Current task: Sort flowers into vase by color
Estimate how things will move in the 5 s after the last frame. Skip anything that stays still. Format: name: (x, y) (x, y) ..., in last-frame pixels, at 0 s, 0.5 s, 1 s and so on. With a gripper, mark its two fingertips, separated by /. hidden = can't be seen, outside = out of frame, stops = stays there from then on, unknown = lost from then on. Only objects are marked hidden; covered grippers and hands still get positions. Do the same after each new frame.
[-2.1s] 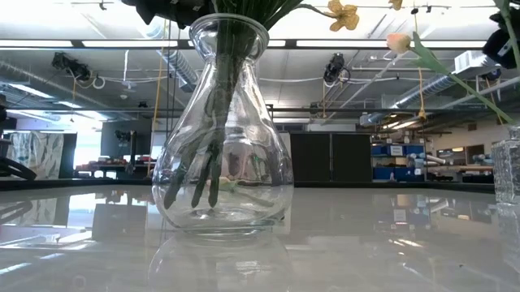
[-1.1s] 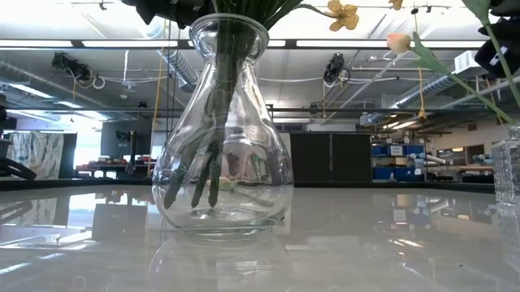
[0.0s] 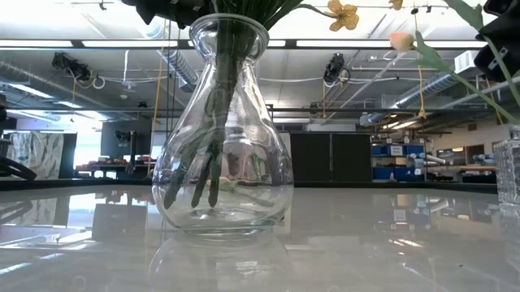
peach tulip with green stem: (444, 68) (444, 69) (444, 69) (444, 69) (444, 68) (444, 67) (446, 67) (452, 63) (461, 58) stops
pink tulip with green stem: (482, 32) (481, 33) (478, 34) (475, 37) (474, 43) (474, 45) (474, 46) (475, 44) (475, 40) (474, 40) (473, 46)
robot's right gripper: (482, 34)/(480, 38) (479, 33)/(477, 36) (481, 43)/(478, 45) (481, 47)/(479, 50) (478, 55)/(477, 58) (481, 59)/(479, 61) (482, 59)/(480, 62) (489, 57)/(487, 60) (493, 55)/(491, 58) (491, 51)/(486, 59) (496, 44)/(485, 61)

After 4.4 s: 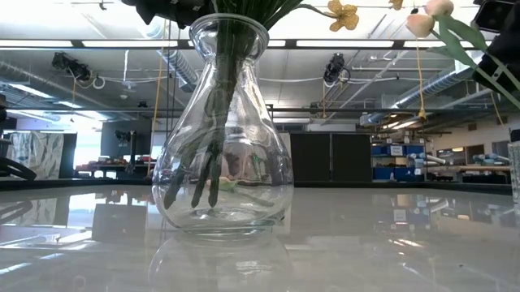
pink tulip with green stem: (474, 39) (474, 44) (471, 53) (470, 56) (464, 60) (458, 62) stops
robot's right gripper: (491, 52)/(487, 58) (495, 45)/(486, 60) (502, 41)/(486, 68) (513, 37)/(493, 71) (518, 39)/(501, 71) (515, 42)/(498, 72) (499, 41)/(487, 68) (478, 30)/(474, 52) outside/(452, 18) outside/(452, 11) outside/(452, 11)

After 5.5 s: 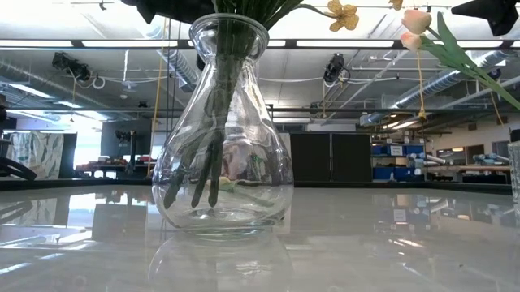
robot's left gripper: (262, 35)/(266, 15) (229, 75)/(242, 59) (220, 119)/(237, 107) (235, 152)/(256, 145) (220, 173)/(243, 171) (219, 182)/(241, 181) (223, 195)/(245, 194) (224, 195)/(246, 194) (231, 195)/(242, 194) (235, 194)/(240, 194) (236, 194)/(241, 193)

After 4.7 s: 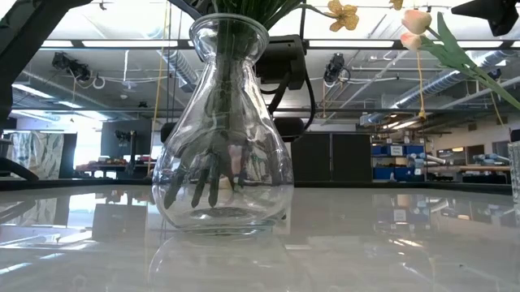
pale yellow tulip with green stem: (237, 191) (237, 191) (245, 188) (281, 173) (314, 155) (333, 121) (327, 68) (313, 17) (311, 6) (314, 5) (316, 5)
robot's left gripper: (235, 194)/(240, 194) (236, 194)/(241, 193) (248, 191)/(253, 191) (285, 177)/(288, 176) (319, 151)/(321, 149) (341, 122)/(343, 119) (331, 72)/(333, 69) (315, 8)/(316, 5) outside outside outside

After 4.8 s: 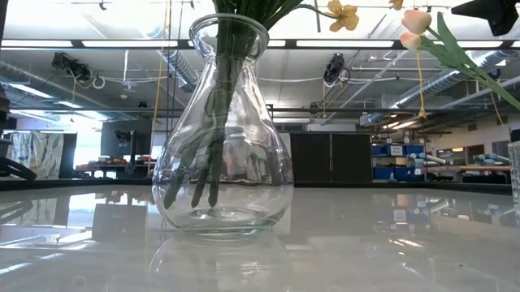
robot's right gripper: outside/(452, 11) outside outside outside outside outside outside outside outside outside outside

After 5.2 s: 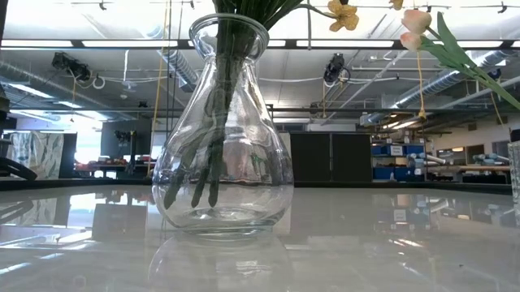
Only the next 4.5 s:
pale yellow tulip with green stem: (309, 14) (310, 17) (313, 18) (315, 15) (330, 11) (345, 8) (360, 4) hidden hidden hidden
robot's left gripper: outside outside outside outside outside (264, 14)/outside (260, 22)/(261, 3) stops

